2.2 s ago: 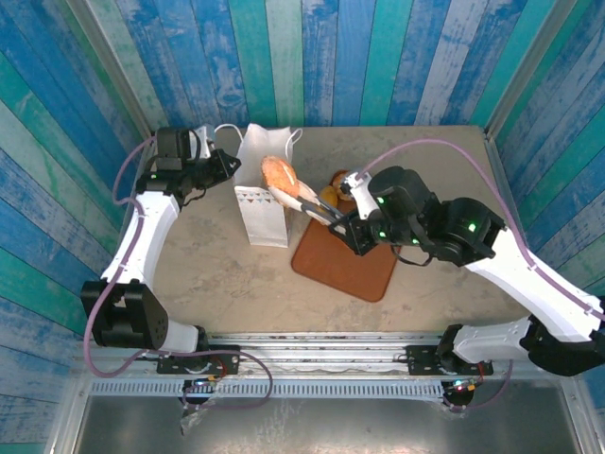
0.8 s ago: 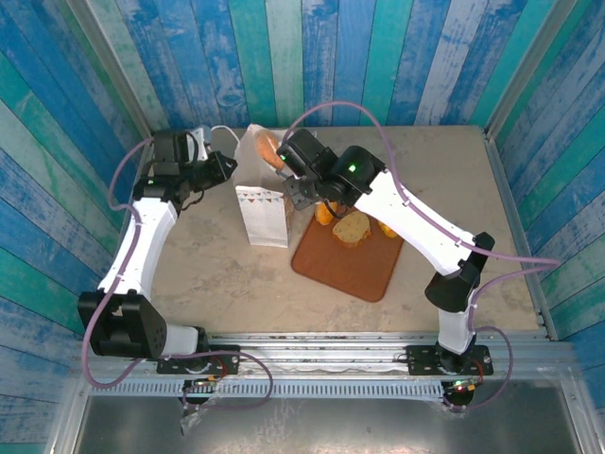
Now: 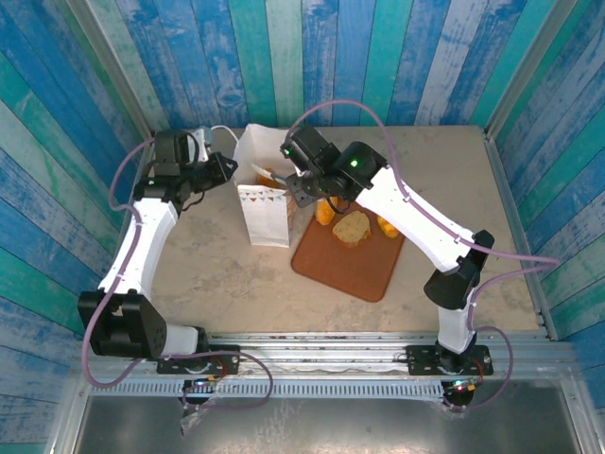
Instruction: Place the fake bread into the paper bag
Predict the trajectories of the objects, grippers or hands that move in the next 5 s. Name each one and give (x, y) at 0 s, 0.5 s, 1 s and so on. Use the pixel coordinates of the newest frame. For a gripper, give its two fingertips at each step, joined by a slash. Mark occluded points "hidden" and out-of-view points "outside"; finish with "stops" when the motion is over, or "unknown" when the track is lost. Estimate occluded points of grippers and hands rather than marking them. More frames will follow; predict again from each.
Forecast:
white-tipped tongs: (281, 177) (284, 171) (287, 157) (296, 156) (353, 181) (392, 208) (397, 223) (391, 226) (391, 224) (397, 221) (401, 234)
robot's left gripper: (233, 166)/(236, 165) (231, 167)/(238, 164) (226, 168)/(242, 161) (213, 164)/(238, 157) (201, 173)/(230, 165) (193, 183)/(223, 175) (193, 189)/(223, 181) (193, 190)/(223, 181) (192, 190)/(222, 181) (190, 187)/(221, 179) (188, 178)/(220, 169)
robot's right gripper: (294, 190)/(310, 181) (297, 186)/(313, 178) (303, 177)/(318, 171) (312, 179)/(327, 173) (366, 201)/(382, 196) (404, 229)/(420, 226) (408, 242)/(423, 239) (401, 241)/(416, 237) (399, 238)/(411, 235) (404, 239)/(414, 237) (411, 253)/(421, 251)

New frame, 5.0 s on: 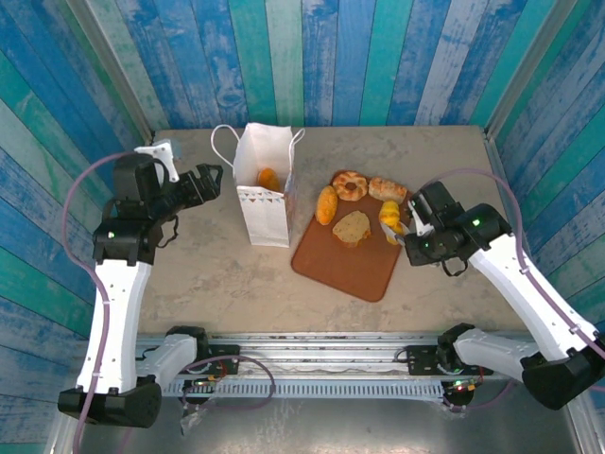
yellow twisted bread: (390, 222) (377, 219) (348, 213) (319, 207) (289, 201) (280, 181) (271, 161) (265, 155) (263, 166) hidden hidden
white-tipped tongs: (401, 234) (392, 236) (367, 231) (343, 227) (318, 223) (304, 202) (290, 181) (283, 174) (280, 182) (278, 182) (282, 174)
robot's left gripper: (188, 178)/(220, 169) (192, 179)/(225, 170) (206, 172)/(233, 163) (216, 170)/(238, 160) (221, 170)/(240, 161) (225, 168)/(239, 161) (227, 166)/(238, 161) (230, 165)/(238, 162) stops
robot's right gripper: (411, 253)/(421, 251) (403, 257)/(413, 254) (394, 263)/(403, 259) (374, 261)/(382, 256) (343, 246)/(351, 239) (306, 209)/(315, 203) (291, 185)/(301, 179) (298, 191)/(307, 185) (298, 198)/(308, 191) (298, 197)/(310, 188) (300, 193)/(312, 184)

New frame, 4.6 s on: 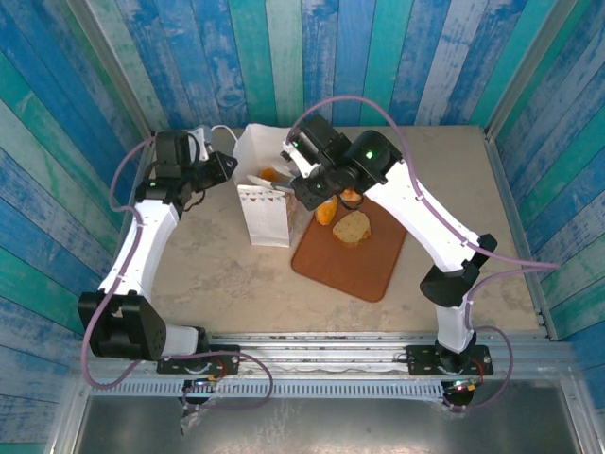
orange oblong bread: (326, 205) (326, 205) (326, 205) (326, 205) (326, 205) (326, 205) (326, 205) (328, 206) (330, 206) (335, 199) (341, 191)
white-tipped tongs: (278, 182) (283, 172) (302, 168) (356, 192) (383, 210) (361, 213) (340, 212) (338, 213) (337, 214) (343, 211) (352, 208)
robot's left gripper: (231, 164)/(237, 162) (231, 162)/(242, 157) (222, 155)/(239, 148) (202, 175)/(231, 166) (198, 187)/(226, 178) (195, 189)/(225, 179) (193, 190)/(224, 180) stops
robot's right gripper: (298, 196)/(310, 187) (301, 189)/(314, 181) (323, 188)/(336, 180) (376, 216)/(391, 209) (397, 237)/(413, 232) (367, 230)/(381, 227) (347, 223)/(360, 220) (341, 221)/(355, 217) (344, 226)/(358, 221) (348, 229)/(361, 223) (352, 225)/(362, 221)

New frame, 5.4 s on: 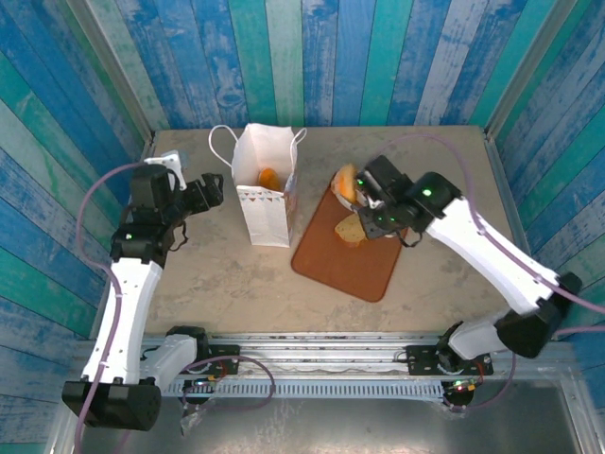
orange oblong bread: (346, 184) (344, 172) (313, 152) (269, 132) (261, 136) (258, 155) (260, 187) stops
white-tipped tongs: (358, 205) (368, 208) (346, 196) (300, 172) (281, 168) (275, 175) (273, 174) (285, 163) (331, 166) (378, 182) (394, 206)
robot's left gripper: (190, 186)/(221, 178) (198, 180)/(228, 171) (208, 176)/(236, 165) (218, 170)/(241, 162) (223, 171)/(239, 166) (223, 169)/(235, 166) (223, 169)/(235, 165) (221, 170)/(237, 165) (212, 168)/(236, 161) (204, 171)/(233, 163) (193, 175)/(224, 167)
robot's right gripper: (368, 223)/(378, 220) (385, 232)/(394, 229) (367, 220)/(375, 216) (317, 194)/(324, 191) (295, 187)/(303, 185) (288, 193)/(297, 190) (287, 193)/(302, 188) (300, 183)/(316, 178) (338, 187)/(353, 181) (397, 207)/(413, 203) (406, 228)/(423, 228)

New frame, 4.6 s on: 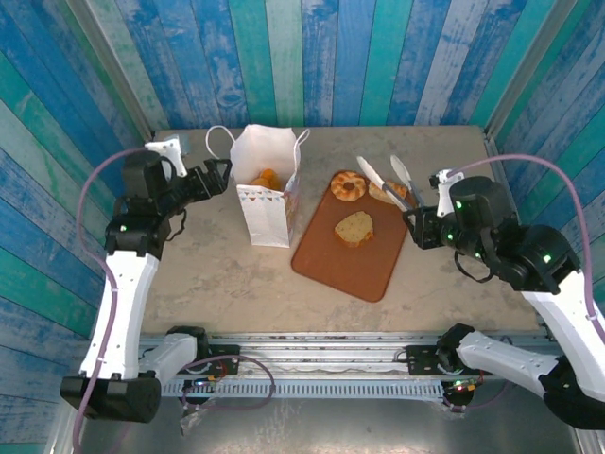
bread slice: (354, 229) (354, 229) (354, 229) (354, 229) (355, 230) (354, 228) (341, 215) (312, 191) (283, 167) (275, 159) (274, 157)
white-tipped tongs: (390, 189) (395, 213) (384, 233) (380, 230) (380, 228) (383, 228) (376, 219) (358, 201) (339, 183) (329, 175) (320, 169)
robot's left gripper: (201, 170)/(230, 163) (190, 177)/(221, 169) (178, 182)/(210, 172) (177, 178)/(209, 168) (177, 178)/(210, 168) (177, 178)/(209, 168) (175, 176)/(207, 166) (192, 181)/(222, 171) (212, 174)/(235, 165) (223, 169)/(239, 162) (223, 170)/(237, 164)
robot's right gripper: (404, 214)/(421, 212) (405, 231)/(420, 230) (395, 243)/(409, 241) (390, 235)/(401, 234) (388, 237)/(397, 236) (393, 238)/(400, 237) (391, 240)/(398, 239) (380, 248)/(386, 246) (359, 209)/(364, 207) (316, 173)/(322, 172) (315, 169)/(322, 168)

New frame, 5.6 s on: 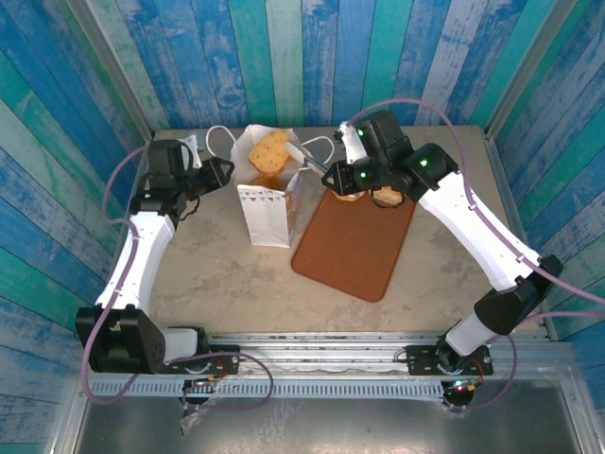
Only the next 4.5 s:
bread slice: (271, 153) (277, 167) (283, 181) stops
white-tipped tongs: (310, 162) (308, 161) (306, 160) (309, 156) (332, 144) (376, 140) (400, 164) (403, 183) (401, 194) (396, 197)
robot's left gripper: (221, 170)/(233, 165) (220, 170)/(231, 166) (220, 170)/(231, 166) (220, 171)/(232, 166) (214, 168)/(232, 162) (202, 168)/(228, 160) (184, 167)/(216, 160) (181, 173)/(214, 165) stops
robot's right gripper: (324, 181)/(331, 180) (322, 182)/(329, 180) (320, 182)/(330, 179) (322, 180)/(332, 178) (340, 167)/(348, 164) (395, 163)/(404, 161) (414, 188)/(426, 184) (422, 199)/(435, 189) (420, 202)/(430, 190) (415, 206)/(424, 194)

